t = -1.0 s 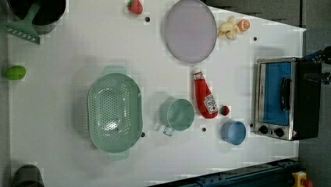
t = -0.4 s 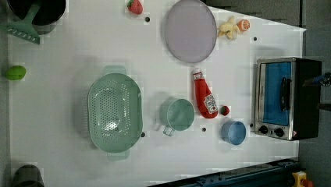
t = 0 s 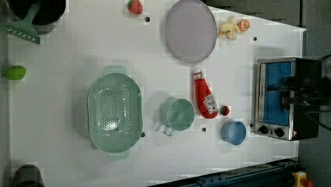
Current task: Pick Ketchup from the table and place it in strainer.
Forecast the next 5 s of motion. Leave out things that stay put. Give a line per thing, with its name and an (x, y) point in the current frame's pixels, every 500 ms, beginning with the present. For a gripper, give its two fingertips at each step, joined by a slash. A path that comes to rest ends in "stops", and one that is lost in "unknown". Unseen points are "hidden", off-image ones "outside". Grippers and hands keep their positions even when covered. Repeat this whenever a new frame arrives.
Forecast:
red ketchup bottle: (205, 96) (205, 96) (205, 96) (205, 96) (206, 96) (218, 96) (238, 96) (223, 95) (189, 101) (145, 110) (111, 117)
black robot gripper: (267, 88)/(284, 101) (229, 99)/(249, 100) (214, 102)/(233, 101) (202, 104)/(220, 103) (199, 105)/(213, 103) (210, 105)/(225, 104) (231, 107)/(247, 105) (215, 108)/(233, 106) (182, 112)/(199, 111) (139, 119)/(154, 118) (112, 119)/(128, 120)

